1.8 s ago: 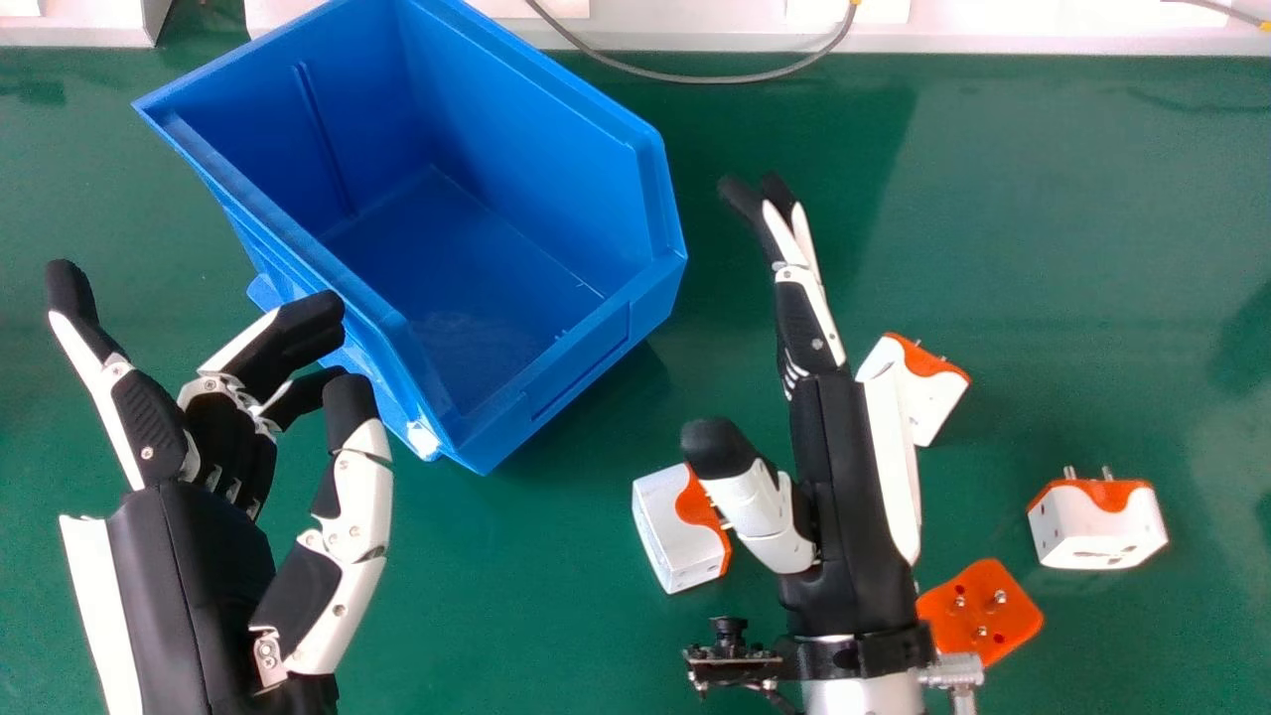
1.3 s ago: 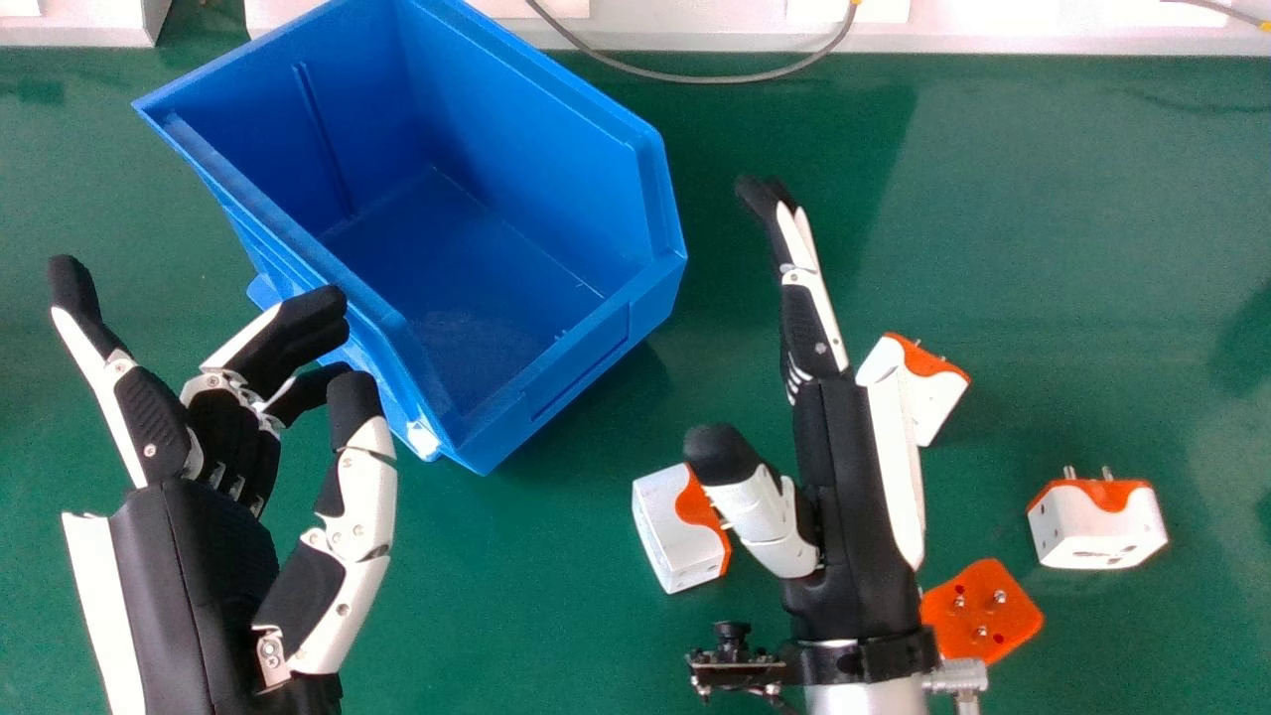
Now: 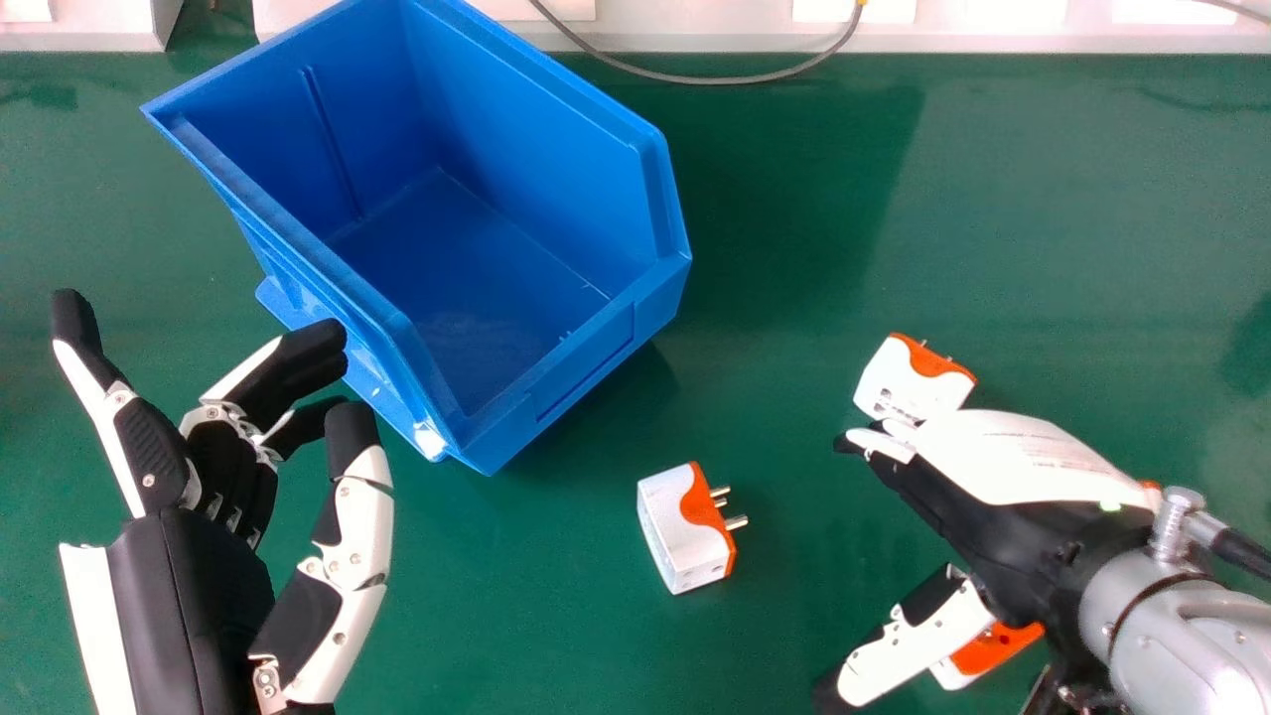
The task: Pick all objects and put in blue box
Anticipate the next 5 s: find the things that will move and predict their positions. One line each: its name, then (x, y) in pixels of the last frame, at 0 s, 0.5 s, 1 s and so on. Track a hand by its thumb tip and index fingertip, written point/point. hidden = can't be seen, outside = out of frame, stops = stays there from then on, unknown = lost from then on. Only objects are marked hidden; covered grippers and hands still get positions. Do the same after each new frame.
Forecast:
white and orange plug adapter: (979, 630) (972, 635) (965, 640) (963, 646) (968, 653) (972, 660) (973, 661) (965, 653) (963, 651) (965, 630) (962, 624)
left robot hand: (350, 411)/(70, 298) (350, 406)/(70, 293) (350, 400)/(71, 287) (349, 397)/(71, 283) (347, 396)/(69, 282) (346, 395)/(68, 280) (346, 395)/(67, 280) (330, 395)/(55, 291) stops
right robot hand: (824, 697)/(838, 443) (857, 704)/(861, 469) (890, 711)/(884, 495) (903, 698)/(894, 507) (888, 654)/(885, 500) (873, 611)/(876, 492) (865, 586)/(868, 462) (942, 688)/(901, 499) (959, 713)/(910, 461) (953, 713)/(921, 453) (953, 713)/(914, 464)

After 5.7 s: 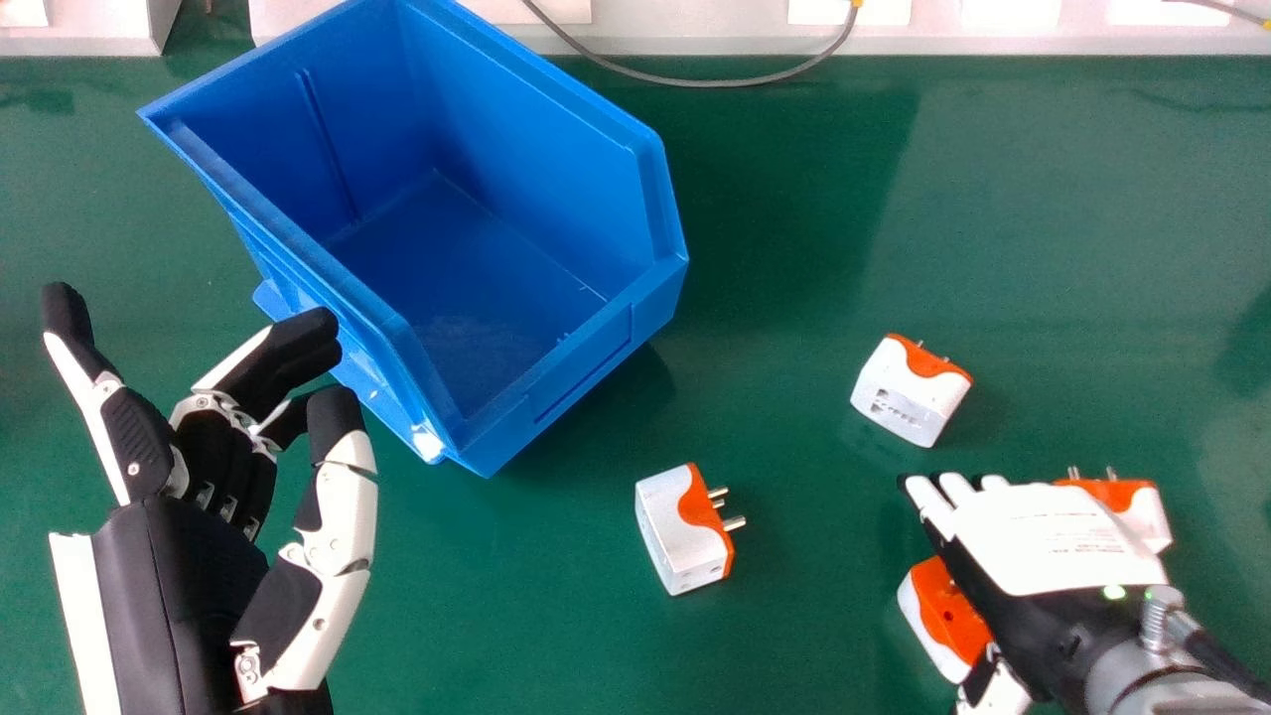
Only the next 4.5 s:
white and orange plug adapter: (957, 616) (949, 606) (941, 596) (908, 531) (764, 398) (731, 369) stops
right robot hand: (953, 713)/(904, 481) (917, 673)/(890, 486) (880, 631)/(877, 492) (838, 557)/(847, 430) (773, 460)/(798, 325) (666, 360)/(685, 207) (648, 445)/(645, 250) (653, 576)/(626, 334) (645, 643)/(617, 366) (581, 451)/(644, 190)

